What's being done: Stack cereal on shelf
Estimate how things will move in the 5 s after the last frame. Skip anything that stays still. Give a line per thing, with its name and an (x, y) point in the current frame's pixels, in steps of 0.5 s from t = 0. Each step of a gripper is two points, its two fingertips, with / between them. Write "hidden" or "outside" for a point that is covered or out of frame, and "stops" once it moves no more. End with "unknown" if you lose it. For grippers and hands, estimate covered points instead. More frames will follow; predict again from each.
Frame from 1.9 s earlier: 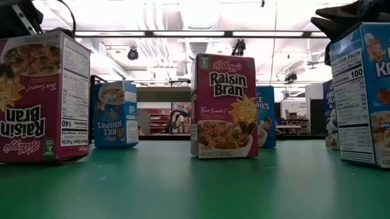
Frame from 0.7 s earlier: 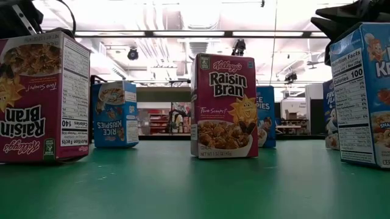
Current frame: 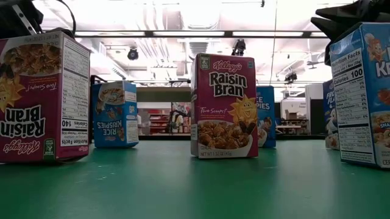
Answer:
robot's left gripper: (85, 61)/(85, 61) (85, 61)/(85, 61) (85, 61)/(85, 61) (83, 58)/(83, 58) (81, 56)/(81, 56) (110, 29)/(110, 29) outside outside outside (141, 20)/(141, 20) (144, 19)/(144, 19)
robot's right gripper: (308, 26)/(305, 31) (308, 26)/(305, 31) (308, 26)/(305, 31) (308, 18)/(305, 23) (300, 32)/(299, 36) (284, 18)/(284, 22) (264, 14)/(265, 16) (250, 32)/(249, 34) (241, 46)/(242, 48) (255, 57)/(254, 60) (257, 66)/(255, 68)

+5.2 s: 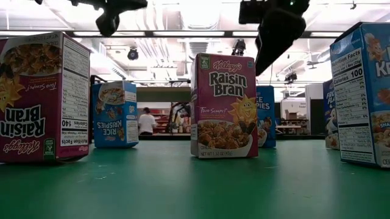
blue Rice Krispies box: (256, 117) (256, 117) (256, 117) (255, 117) (245, 97) (229, 64) (204, 46) (193, 55) (185, 69) (183, 70) (182, 71)
robot's left gripper: (145, 4)/(145, 4) outside outside outside outside outside stops
robot's right gripper: (255, 77)/(253, 77) (252, 84)/(251, 87) (254, 93)/(253, 96) (256, 99)/(255, 101) (247, 87)/(247, 90) (231, 46)/(232, 53) (207, 24)/(208, 31) (198, 40)/(199, 43) (187, 62)/(188, 62) stops

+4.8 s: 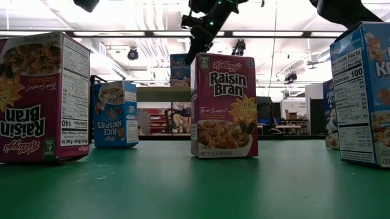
blue Rice Krispies box: (182, 71) (182, 72) (182, 72) (182, 72) (180, 72) (175, 72) stops
robot's right gripper: (186, 63)/(188, 64) (186, 58)/(189, 58) (196, 34)/(198, 36) (198, 57)/(198, 57) (191, 69)/(192, 69) (193, 78)/(193, 78) (172, 76)/(172, 76) (172, 77)/(172, 77) (174, 78)/(174, 78) (171, 80)/(171, 80) (173, 77)/(173, 76)

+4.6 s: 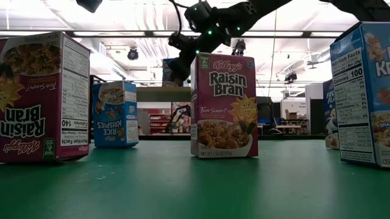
robot's left gripper: outside outside outside outside outside outside (139, 2)/(139, 2) (117, 24)/(110, 11) (97, 41)/(77, 20) (79, 56)/(54, 36) (80, 65)/(55, 46)
robot's right gripper: (171, 77)/(171, 77) (173, 76)/(173, 76) (174, 77)/(174, 77) (170, 54)/(170, 54) (190, 30)/(190, 30) (219, 11)/(219, 11) (227, 1)/(227, 1) stops

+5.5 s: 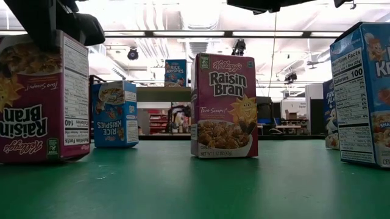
purple Raisin Bran box: (41, 97) (86, 71) (145, 6) hidden hidden hidden hidden hidden (199, 19) (209, 39) hidden
robot's left gripper: (75, 69)/(55, 52) (101, 42)/(87, 32) outside outside outside outside outside outside outside outside outside
robot's right gripper: (227, 1)/(227, 1) (227, 1)/(227, 1) outside outside outside outside outside outside outside/(199, 1) (206, 25)/(207, 28) (203, 54)/(203, 57)

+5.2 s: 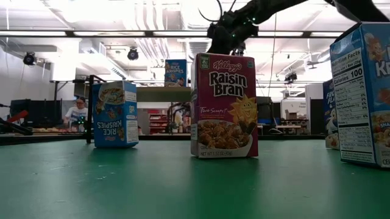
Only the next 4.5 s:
robot's right gripper: (200, 60)/(200, 63) (201, 61)/(201, 64) (202, 64)/(202, 67) (202, 64)/(202, 68) (202, 64)/(203, 67) (204, 65)/(204, 68) (204, 62)/(204, 67) (201, 20)/(201, 28) outside/(194, 7) outside/(209, 9)

